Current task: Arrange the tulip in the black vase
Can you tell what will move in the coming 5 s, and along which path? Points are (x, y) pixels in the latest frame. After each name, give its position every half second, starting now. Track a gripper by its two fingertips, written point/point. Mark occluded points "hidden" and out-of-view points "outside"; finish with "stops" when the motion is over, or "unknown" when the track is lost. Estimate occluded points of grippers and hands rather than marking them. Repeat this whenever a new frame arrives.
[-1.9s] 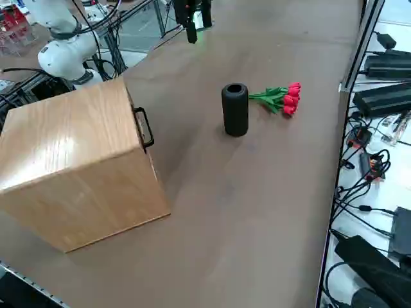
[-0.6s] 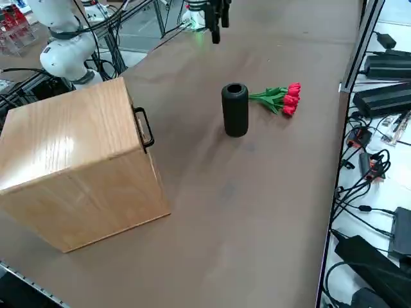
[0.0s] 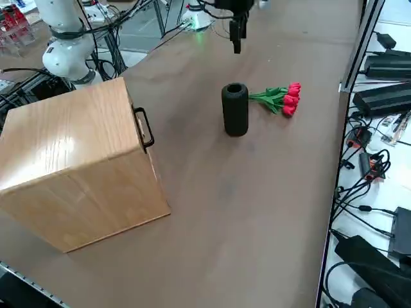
gripper: (237, 53)/(243, 38) (244, 64)/(248, 51) (243, 73)/(247, 60) (245, 78)/(249, 65) (249, 81)/(254, 69) (248, 86)/(253, 73) (249, 90)/(255, 78) (249, 96)/(254, 84) (248, 98)/(255, 87) (248, 102)/(256, 91) (249, 104)/(256, 93)

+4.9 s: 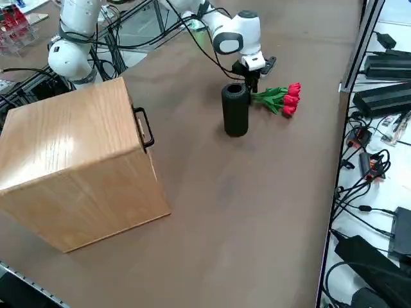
red tulip bouquet: (274, 99) (274, 100) (274, 102) (274, 103) (275, 105) (283, 88) (280, 64) (276, 40) (272, 15) (258, 22) (243, 28)
gripper: (248, 104)/(256, 93) (249, 104)/(255, 95) (250, 105)/(255, 97) (253, 103)/(254, 101) (256, 101)/(257, 99) (263, 89)/(264, 88) (268, 67)/(270, 66) (261, 48)/(263, 48) (254, 40)/(257, 40) (242, 45)/(245, 45) (230, 56)/(233, 57)

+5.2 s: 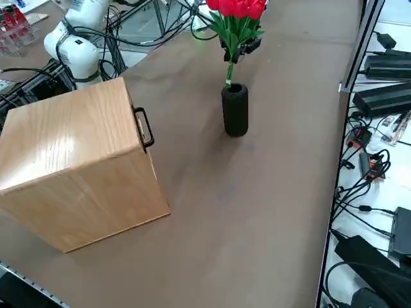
red tulip bouquet: (236, 31) (237, 33) (238, 37) (238, 44) (238, 50) (238, 55) (235, 71) (234, 78) stops
gripper: (229, 60)/(232, 61) (232, 63)/(235, 64) (233, 68)/(236, 68) (233, 76)/(236, 77) (233, 82)/(236, 82) (233, 84)/(236, 85) (230, 83)/(241, 85) (229, 73)/(253, 76) (234, 56)/(258, 59) (243, 41)/(265, 44) (247, 25)/(266, 29)

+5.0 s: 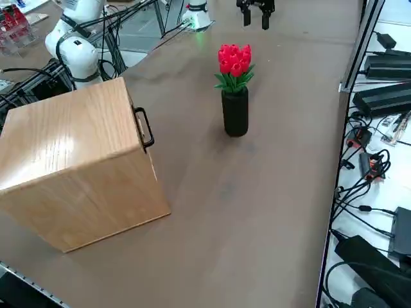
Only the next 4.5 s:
gripper: (247, 25)/(266, 29) (248, 18)/(266, 16) (237, 31)/(253, 24) (226, 41)/(240, 31) (217, 49)/(232, 36) (213, 56)/(228, 38) (210, 44)/(224, 29) (195, 42)/(210, 28) (189, 43)/(204, 28) (189, 40)/(202, 25)

